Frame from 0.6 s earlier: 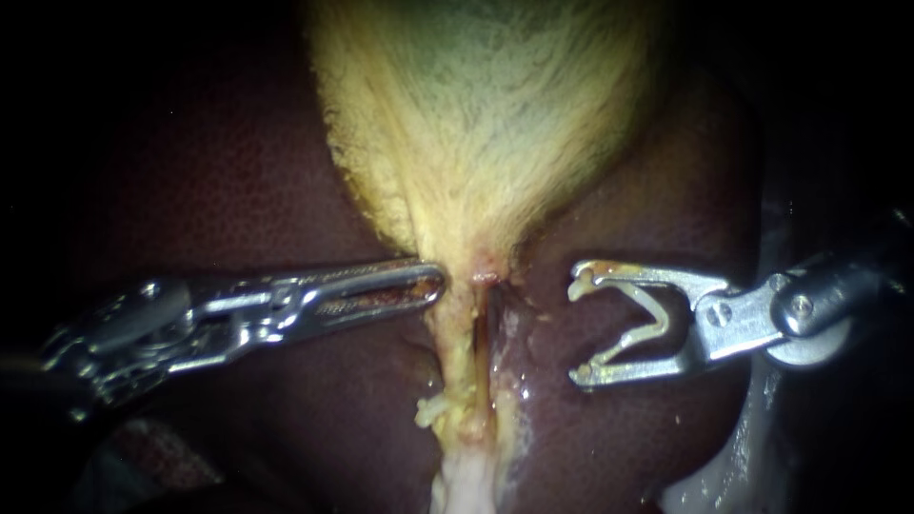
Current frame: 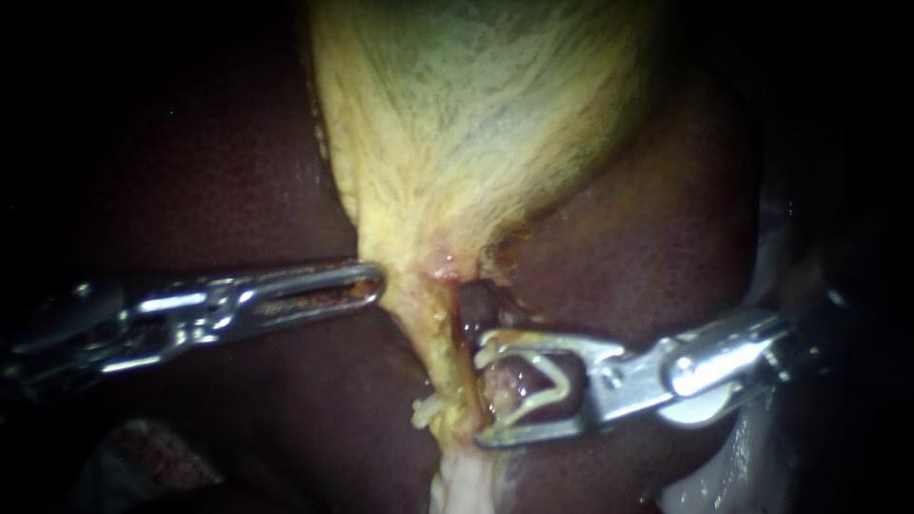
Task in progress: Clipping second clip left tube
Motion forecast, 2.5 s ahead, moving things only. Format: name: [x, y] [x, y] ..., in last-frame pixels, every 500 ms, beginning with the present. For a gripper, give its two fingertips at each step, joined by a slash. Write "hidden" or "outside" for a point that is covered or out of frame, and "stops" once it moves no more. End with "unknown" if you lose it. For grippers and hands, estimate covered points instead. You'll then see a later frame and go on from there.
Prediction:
white surgical clip: [526, 387] [458, 393] [472, 370] [437, 397] [426, 405] [431, 394]
yellowish duct tube: [438, 356] [418, 353] [418, 354] [417, 359] stops
left gripper: [383, 276]/[383, 288] [356, 278]/[356, 293] [358, 288]/[358, 302] [370, 294]/[370, 308] stops
right gripper: [483, 340]/[477, 440] [418, 351]/[414, 438] [436, 333]/[430, 415] [402, 363]/[398, 435] [387, 385]/[388, 433] [394, 388]/[393, 408]

